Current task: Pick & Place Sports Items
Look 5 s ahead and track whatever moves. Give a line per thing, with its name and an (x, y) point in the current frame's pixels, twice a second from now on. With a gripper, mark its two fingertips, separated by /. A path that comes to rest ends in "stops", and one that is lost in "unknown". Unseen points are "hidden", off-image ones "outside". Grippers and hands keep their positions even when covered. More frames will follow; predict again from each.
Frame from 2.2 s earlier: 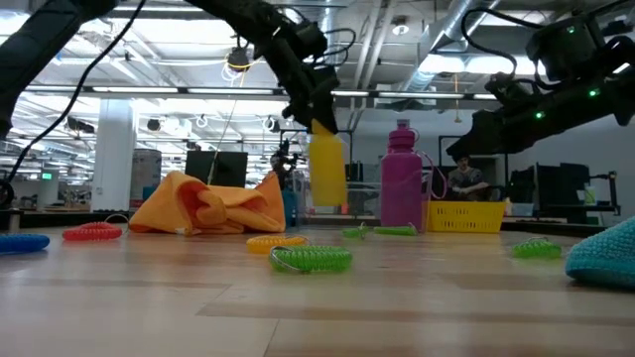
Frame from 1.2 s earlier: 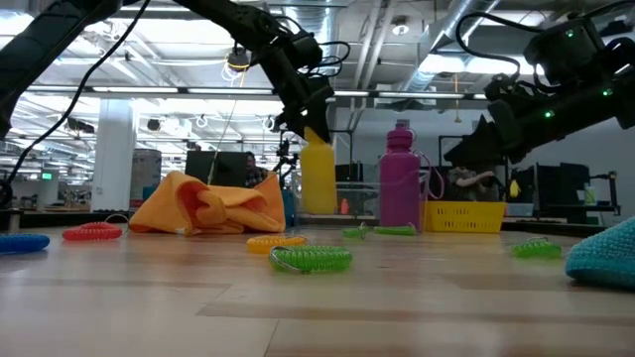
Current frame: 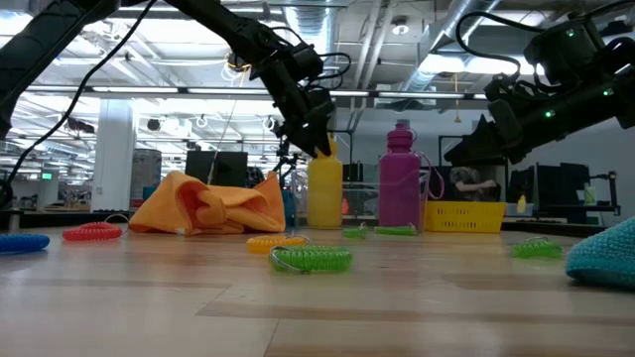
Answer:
robot's left gripper: (318, 155)/(328, 153) (315, 140)/(326, 137) (336, 126)/(345, 120) (391, 130)/(393, 128) (398, 150)/(398, 150) (410, 187)/(410, 187) (397, 188)/(397, 188) (408, 185)/(408, 185) (429, 172)/(429, 172) (402, 152)/(410, 151) (333, 149)/(342, 138)

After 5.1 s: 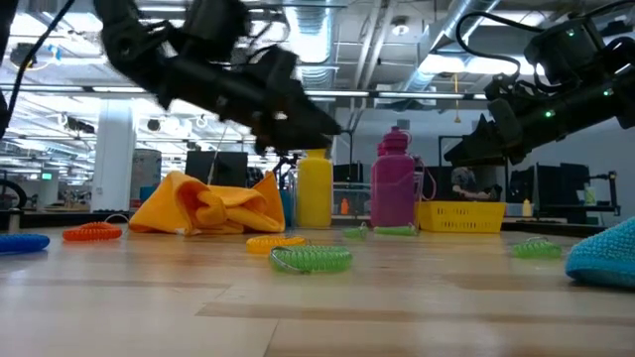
green coil wristband: (355, 232) (355, 232) (355, 232) (355, 232) (355, 232) (355, 232) (352, 233) (357, 233) (361, 232) (365, 232) (394, 168)
robot's left gripper: (325, 142)/(336, 129) (323, 153)/(336, 136) (329, 169)/(345, 156) (352, 189)/(374, 185) (347, 202)/(372, 198) (347, 223)/(377, 226) (334, 232)/(367, 231) (329, 234)/(362, 231) (332, 231)/(354, 228) (351, 233)/(352, 233) (382, 188)/(383, 188)
robot's right gripper: (444, 158)/(451, 164) (444, 158)/(451, 163) (444, 158)/(451, 163) (442, 152)/(448, 158) (445, 160)/(451, 165) (446, 163)/(452, 167) (452, 174)/(459, 175) (452, 174)/(459, 175) (453, 174)/(460, 176) (453, 174)/(460, 176) (445, 155)/(449, 162)

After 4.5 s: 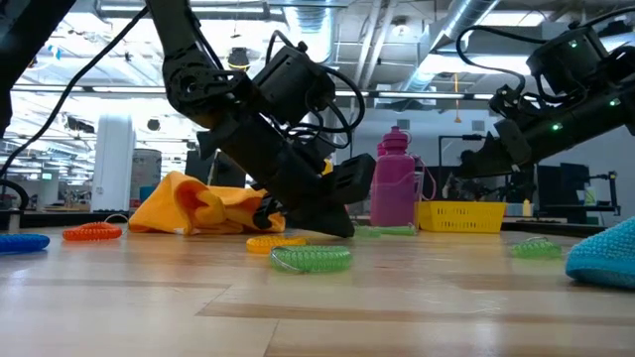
green coil wristband: (365, 232) (394, 168) (416, 102) (428, 76) (427, 67) (427, 60) (429, 61) (438, 66) (442, 68) (442, 72) (439, 83)
robot's left gripper: (351, 233)/(352, 233) (382, 188)/(383, 188) (390, 90)/(390, 90) (404, 79)/(404, 79) (408, 59)/(408, 59) (407, 68)/(407, 68) (407, 63)/(407, 63) (425, 77)/(425, 77) (425, 78)/(425, 78) (424, 78)/(426, 78) (400, 119)/(411, 124)
robot's right gripper: (453, 174)/(460, 176) (445, 155)/(449, 162) (455, 78)/(439, 100) (455, 51)/(437, 80) (457, 46)/(438, 76) (455, 42)/(437, 72) (455, 42)/(437, 72) (461, 36)/(440, 68) (449, 53)/(442, 65) (446, 61)/(444, 64) (441, 68)/(440, 70)

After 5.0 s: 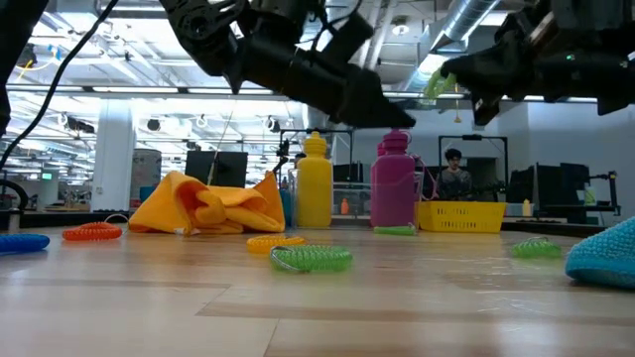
green coil wristband: (439, 83) (454, 120) (478, 137) (460, 153) (453, 165) hidden hidden hidden hidden hidden hidden
robot's left gripper: (400, 119)/(411, 124) (398, 120)/(410, 125) (396, 126)/(412, 120) (384, 158)/(401, 148) (383, 162)/(400, 152) (383, 162)/(400, 152) (381, 162)/(399, 152) (377, 141)/(392, 137) (382, 89)/(392, 82) (384, 84)/(395, 73) (382, 90)/(393, 80)
robot's right gripper: (441, 68)/(440, 70) (452, 109)/(453, 110) (473, 129)/(474, 129) (454, 145)/(455, 145) (442, 157)/(448, 158) (439, 157)/(446, 159) (411, 133)/(418, 135) (414, 135)/(418, 136) (467, 169)/(467, 169) (524, 166)/(510, 175) (555, 229)/(540, 231)

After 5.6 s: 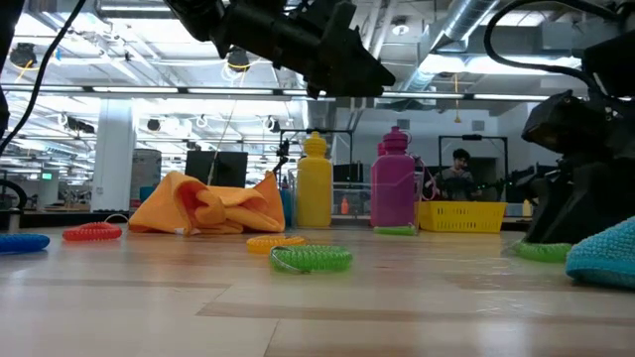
green coil wristband: (544, 251) (543, 252) (543, 252) (539, 250) (532, 244) (512, 206) (468, 121) (437, 63) (451, 114) (457, 136) hidden
robot's left gripper: (383, 88)/(394, 79) (383, 88)/(394, 79) (383, 89)/(393, 79) (383, 89)/(393, 80) (383, 89)/(393, 80) (383, 89)/(393, 80) (377, 104)/(387, 95) (375, 109)/(385, 99) (377, 108)/(389, 91) (383, 97)/(394, 77) (383, 97)/(394, 77)
robot's right gripper: (547, 259)/(532, 258) (553, 252)/(536, 254) (542, 215)/(523, 223) (527, 225)/(509, 227) (516, 259)/(500, 258) (498, 245)/(496, 245) (459, 121)/(459, 121) (425, 58)/(426, 58) (453, 117)/(454, 117) (457, 138)/(458, 138) (458, 144)/(461, 144)

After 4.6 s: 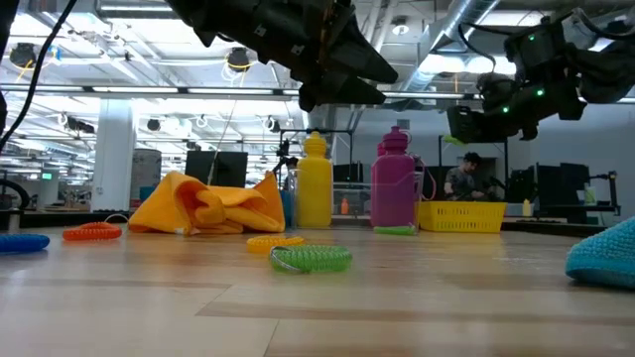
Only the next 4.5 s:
robot's left gripper: (383, 97)/(394, 77) (383, 97)/(394, 77) (383, 97)/(394, 77) (384, 96)/(394, 78) (383, 95)/(395, 78) (383, 74)/(395, 57) (381, 67)/(394, 50) (382, 67)/(394, 50) (381, 71)/(394, 54) (381, 73)/(394, 56)
robot's right gripper: (458, 140)/(459, 140) (457, 144)/(461, 144) (456, 141)/(465, 142) (443, 142)/(450, 143) (421, 146)/(424, 147) (449, 207)/(453, 208) (464, 188)/(468, 189) (439, 211)/(443, 209) (419, 236)/(424, 233) (417, 235)/(423, 234)

